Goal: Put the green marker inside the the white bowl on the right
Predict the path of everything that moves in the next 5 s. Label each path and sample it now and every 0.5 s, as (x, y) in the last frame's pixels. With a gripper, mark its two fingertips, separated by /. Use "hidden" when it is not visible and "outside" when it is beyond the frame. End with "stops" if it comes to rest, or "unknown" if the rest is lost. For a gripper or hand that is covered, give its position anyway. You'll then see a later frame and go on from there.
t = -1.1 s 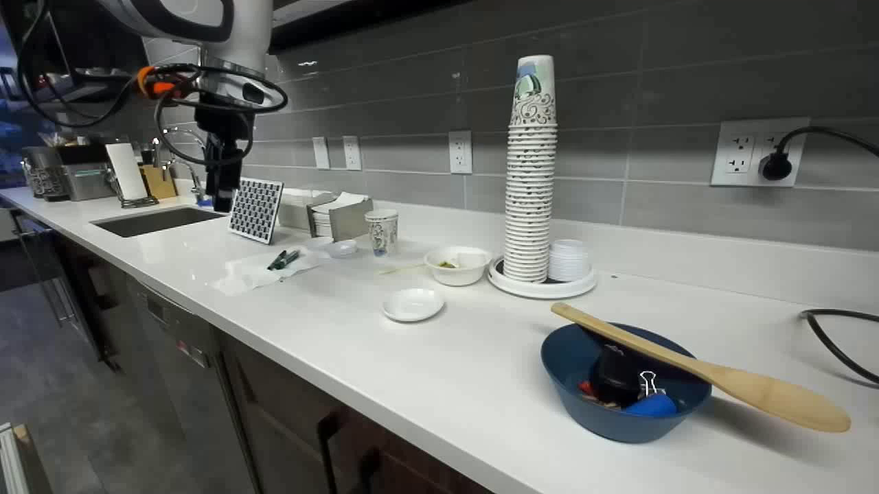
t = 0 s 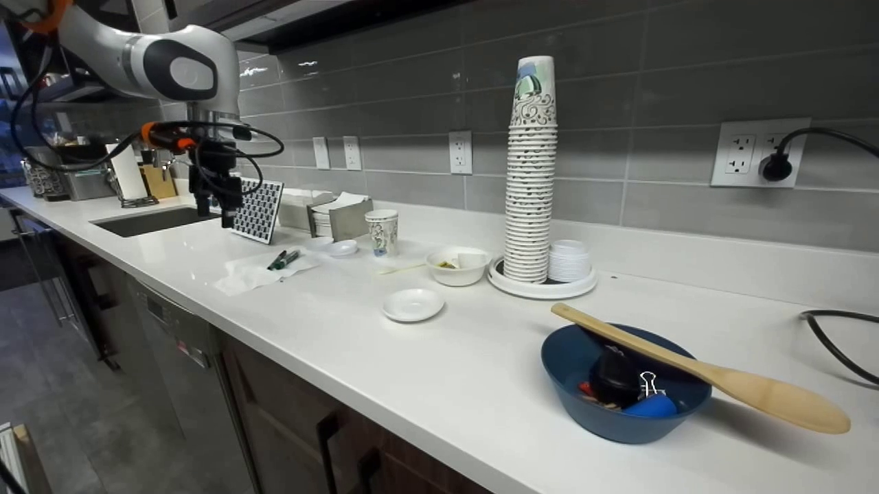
green marker: (287, 259) (287, 259) (287, 259) (287, 259) (287, 259) (287, 259) (291, 248) (328, 218) (346, 210) (416, 213) (432, 221)
gripper: (227, 227)/(205, 217) (274, 236)/(247, 237) (301, 246)/(277, 249) (304, 250)/(283, 252) (295, 255)/(278, 256) (295, 261)/(280, 261) (292, 249)/(287, 249) (334, 217)/(329, 218) (350, 210)/(346, 211) (421, 210)/(417, 214) (437, 218)/(432, 223)

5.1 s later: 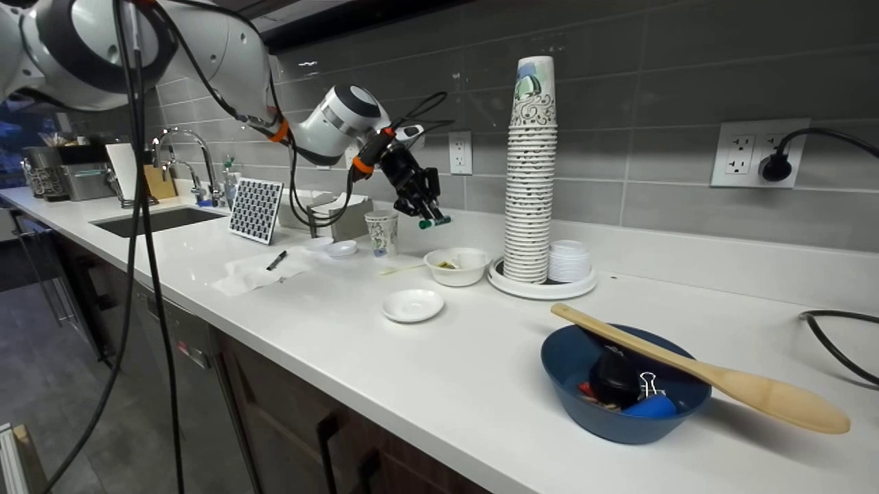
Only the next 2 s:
green marker: (434, 222) (443, 243) (452, 263) stops
gripper: (439, 218)/(434, 223) (453, 219)/(443, 229) (453, 204)/(428, 225) (416, 183)/(384, 196) (360, 207)/(329, 205)

